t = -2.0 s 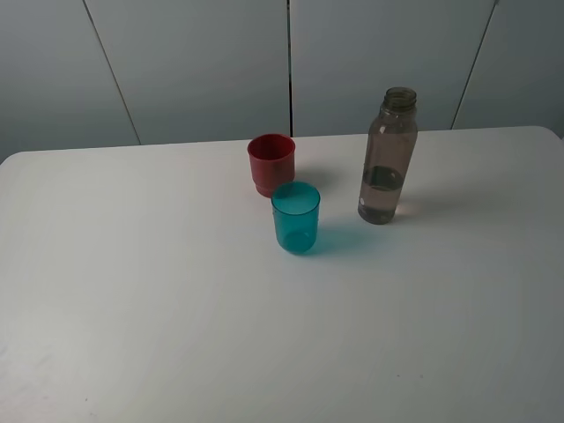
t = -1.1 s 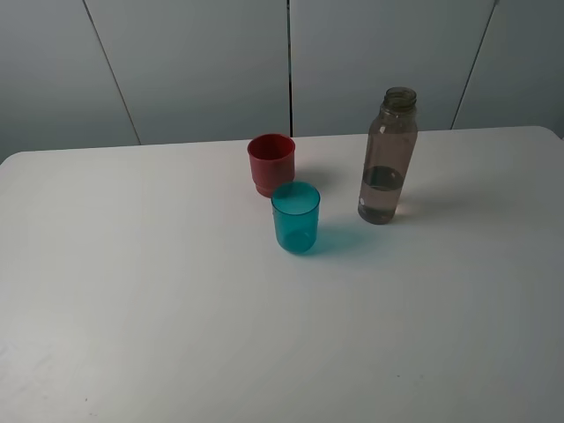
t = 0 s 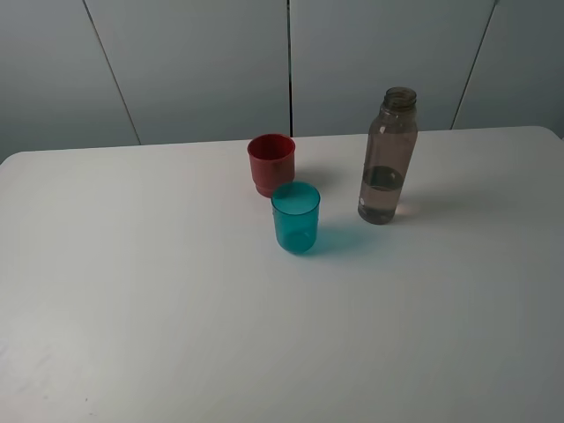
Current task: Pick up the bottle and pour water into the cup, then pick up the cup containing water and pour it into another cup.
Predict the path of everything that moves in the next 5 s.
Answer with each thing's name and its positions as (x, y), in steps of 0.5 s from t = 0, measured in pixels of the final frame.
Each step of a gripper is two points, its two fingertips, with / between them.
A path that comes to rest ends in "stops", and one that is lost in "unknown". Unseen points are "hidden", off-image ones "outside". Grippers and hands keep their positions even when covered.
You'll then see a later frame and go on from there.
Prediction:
black robot gripper: outside outside outside outside outside (382, 146)/(439, 134) (369, 156)/(423, 143) (354, 159)/(406, 145) (349, 154)/(399, 141) (353, 155)/(398, 143) (357, 157)/(398, 146)

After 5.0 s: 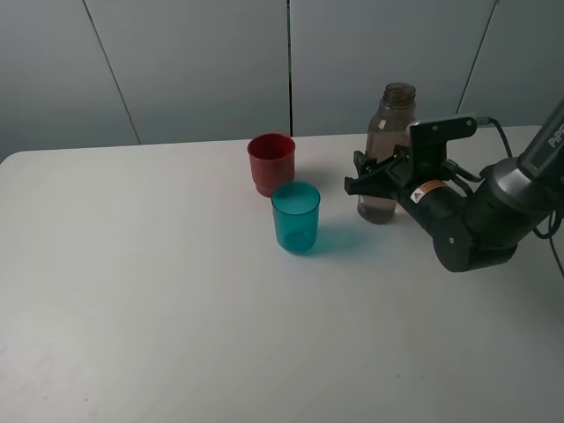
smoky transparent bottle: (387, 156) (391, 143) (393, 126) (388, 139) (382, 151) (377, 156) (376, 153) (375, 149) (373, 141) (378, 133) (381, 129)
black robot gripper: (357, 157)/(397, 146) (359, 145)/(401, 135) (361, 136)/(403, 119) (362, 153)/(395, 124) (363, 169)/(388, 129) (362, 177)/(378, 130) (365, 176)/(371, 127) (369, 173)/(367, 123) (370, 166)/(361, 115) (376, 158)/(363, 108) (380, 154)/(365, 103)

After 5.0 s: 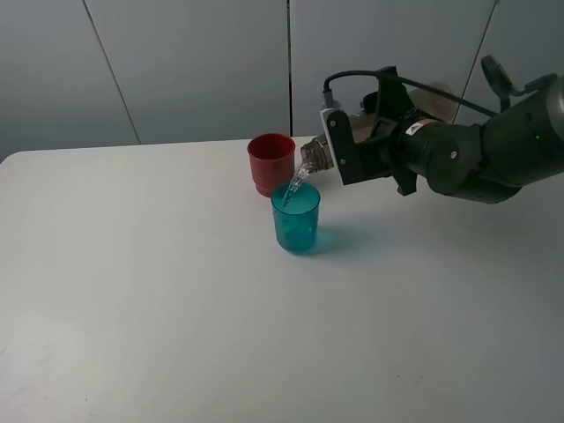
smoky transparent bottle: (382, 129) (383, 124) (381, 123) (373, 123) (372, 123) (373, 121) (368, 121) (366, 121) (381, 105) (408, 93) (409, 125)
black robot gripper: (380, 153)/(365, 103) (381, 150)/(367, 98) (380, 148)/(363, 97) (375, 147)/(352, 100) (376, 147)/(349, 102) (377, 144)/(349, 100) (375, 144)/(344, 100) (367, 145)/(353, 97) (364, 125)/(383, 85) (374, 105)/(417, 85) (378, 134)/(419, 120)

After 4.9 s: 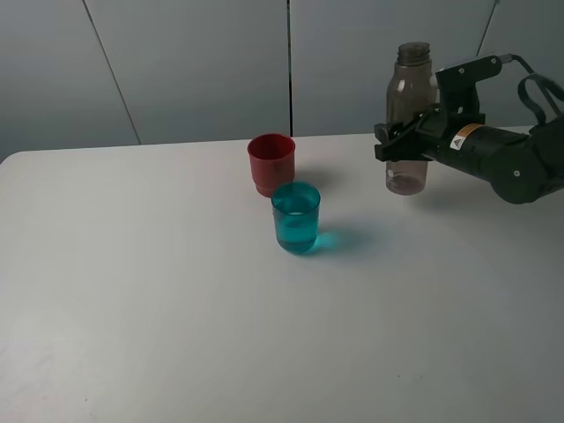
smoky transparent bottle: (409, 122) (409, 136) (407, 146) (402, 147) (385, 157) (376, 158) stops
black robot gripper: (377, 130)/(419, 116) (379, 143)/(419, 130) (377, 152)/(418, 139) (372, 147)/(426, 128) (377, 123)/(431, 108) (380, 109)/(436, 96) (390, 94)/(449, 77) (406, 78)/(471, 58) (374, 124)/(446, 93) (328, 184)/(390, 147) (295, 227)/(347, 185)

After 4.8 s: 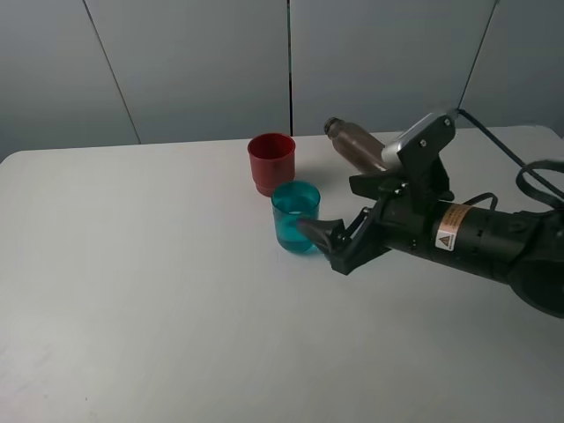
teal transparent cup: (295, 218) (295, 218) (295, 218) (296, 215) (296, 215) (297, 215) (299, 211) (301, 207) (306, 181) (313, 154) (316, 139)
black robot gripper: (297, 226)/(351, 183) (289, 230)/(339, 189) (282, 234)/(328, 194) (278, 236)/(322, 197) (272, 228)/(314, 188) (270, 232)/(311, 196) (273, 229)/(314, 193) (277, 226)/(316, 190) (283, 202)/(322, 164) (292, 175)/(325, 136) (296, 157)/(325, 120)

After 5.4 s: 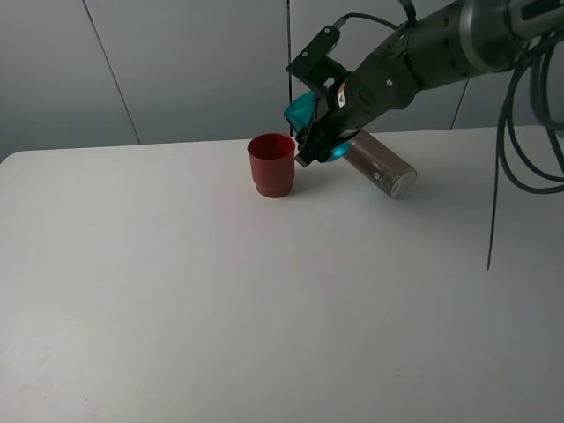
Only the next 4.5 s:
teal transparent cup: (316, 128) (316, 126) (316, 125) (316, 124) (319, 113) (322, 99) (323, 84) (325, 79) (321, 79) (312, 78)
black robot gripper: (296, 145)/(324, 108) (296, 142)/(322, 106) (296, 142)/(320, 104) (297, 143)/(318, 102) (304, 136)/(317, 91) (311, 126)/(317, 77) (314, 114)/(314, 62) (321, 110)/(314, 57) (322, 109)/(309, 58) (317, 107)/(298, 57)

